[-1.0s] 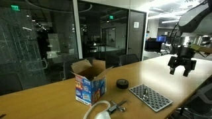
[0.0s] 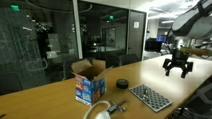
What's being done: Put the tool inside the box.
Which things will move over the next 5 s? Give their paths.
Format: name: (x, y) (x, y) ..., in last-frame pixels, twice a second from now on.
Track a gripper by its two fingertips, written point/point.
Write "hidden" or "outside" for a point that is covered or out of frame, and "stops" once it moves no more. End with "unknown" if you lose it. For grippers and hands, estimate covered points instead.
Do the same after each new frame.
small shiny metal tool: (145, 95) (145, 95) (145, 95) (145, 95) (145, 95) (145, 95) (146, 95) (146, 91) (142, 79) (132, 60) (118, 50)
gripper: (183, 78)/(168, 76) (169, 82)/(156, 80) (163, 90)/(150, 88) (159, 95)/(147, 92) (155, 96)/(144, 93) (155, 100)/(144, 97) (149, 98)/(145, 97) (150, 97)/(147, 96) (148, 82)/(145, 82) (136, 61)/(133, 61) (118, 50)/(115, 49)

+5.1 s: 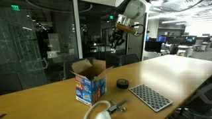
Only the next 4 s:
small shiny metal tool: (114, 49) (102, 56) (93, 69) hidden hidden hidden hidden hidden hidden
gripper: (114, 50)/(111, 49) (101, 56)/(98, 55) (92, 68)/(90, 68) (92, 71)/(87, 71) (98, 65)/(91, 65) (115, 47)/(109, 49) (137, 42)/(129, 44) (154, 52)/(145, 53) (169, 58)/(160, 59)

